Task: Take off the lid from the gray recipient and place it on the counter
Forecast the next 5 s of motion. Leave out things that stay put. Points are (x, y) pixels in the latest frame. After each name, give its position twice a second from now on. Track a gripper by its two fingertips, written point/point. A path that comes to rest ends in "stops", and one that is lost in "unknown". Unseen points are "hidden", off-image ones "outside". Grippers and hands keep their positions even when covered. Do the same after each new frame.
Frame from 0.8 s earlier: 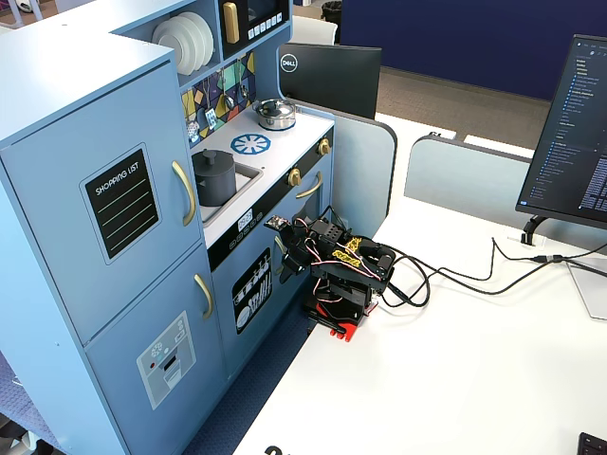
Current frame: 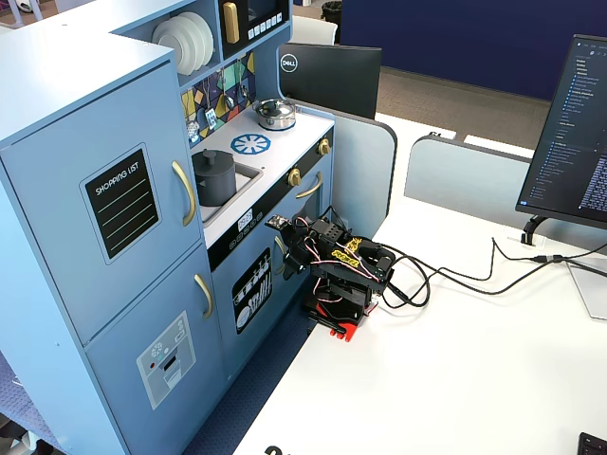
gray round lid: (212, 162) (212, 162) (212, 162) (212, 162) (212, 162) (212, 162) (212, 159) (219, 138) (244, 125) (261, 134) (263, 146)
black robot gripper: (285, 281)/(285, 276) (254, 224)/(262, 215) (227, 176)/(242, 165) (217, 167)/(234, 156) (211, 165)/(225, 155) (206, 163)/(216, 154) (200, 157)/(208, 150) (210, 135)/(218, 130) (239, 122)/(247, 118) (255, 131)/(263, 127) (256, 142)/(265, 139)

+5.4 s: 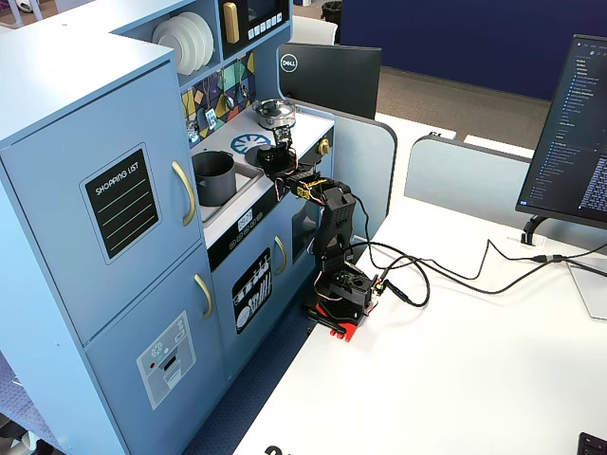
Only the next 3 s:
black robot gripper: (257, 152)/(266, 148) (249, 147)/(273, 142) (257, 166)/(279, 161) (272, 221)/(282, 217) (283, 276)/(284, 272) (283, 279)/(283, 274) (283, 282)/(283, 277)

